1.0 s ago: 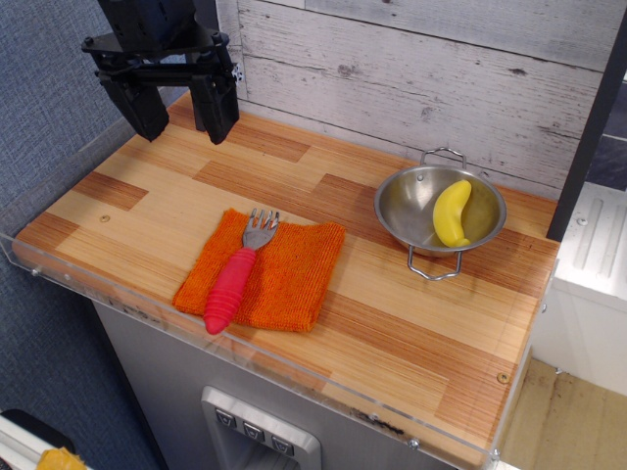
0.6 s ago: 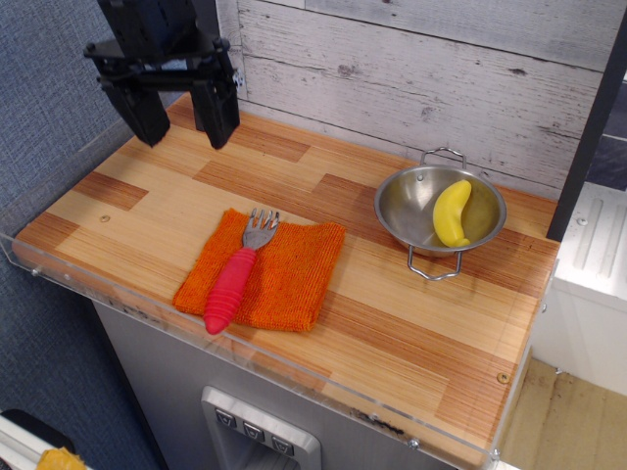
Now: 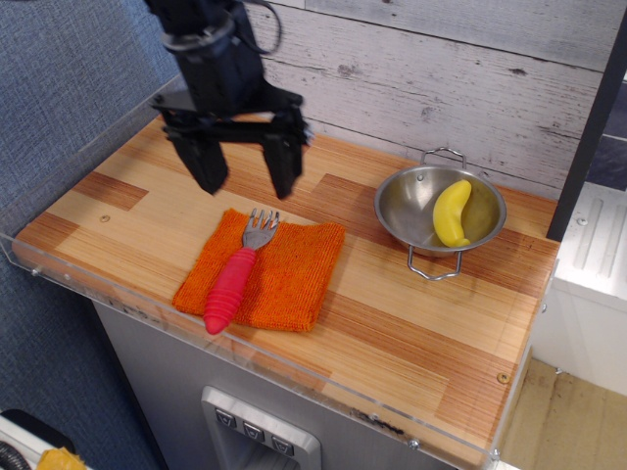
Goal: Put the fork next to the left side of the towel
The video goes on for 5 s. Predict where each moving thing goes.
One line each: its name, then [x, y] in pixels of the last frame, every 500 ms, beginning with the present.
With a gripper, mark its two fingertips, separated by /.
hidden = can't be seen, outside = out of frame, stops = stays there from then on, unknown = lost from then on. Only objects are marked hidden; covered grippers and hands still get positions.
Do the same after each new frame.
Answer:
red-handled fork: [239, 271] [239, 271] [239, 271] [239, 271] [240, 268] [233, 234] [218, 181] [184, 159] [137, 157] [126, 192] [136, 221]
black robot gripper: [214, 191]/[284, 197] [211, 239]/[284, 250] [193, 267]/[264, 280] [192, 289]/[261, 298] [213, 285]/[259, 293] [208, 249]/[246, 257] [193, 197]/[230, 205] [160, 173]/[194, 181] [114, 168]/[146, 176] [103, 202]/[135, 211] [112, 236]/[142, 243]

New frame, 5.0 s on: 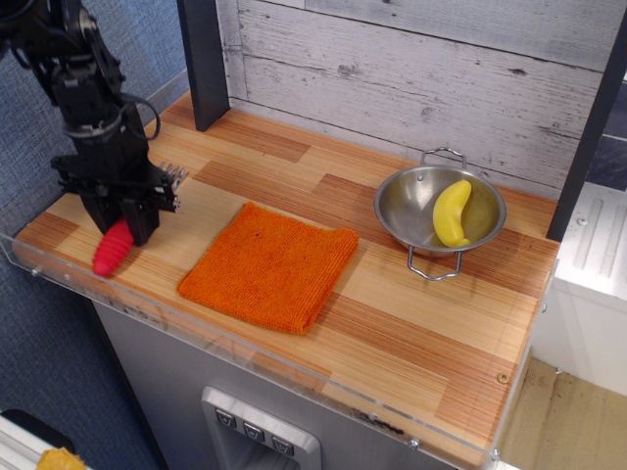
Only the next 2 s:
black robot gripper: [112, 236]/[142, 243] [112, 227]/[147, 234] [103, 238]/[158, 242] [129, 194]/[184, 202] [154, 151]/[211, 162]

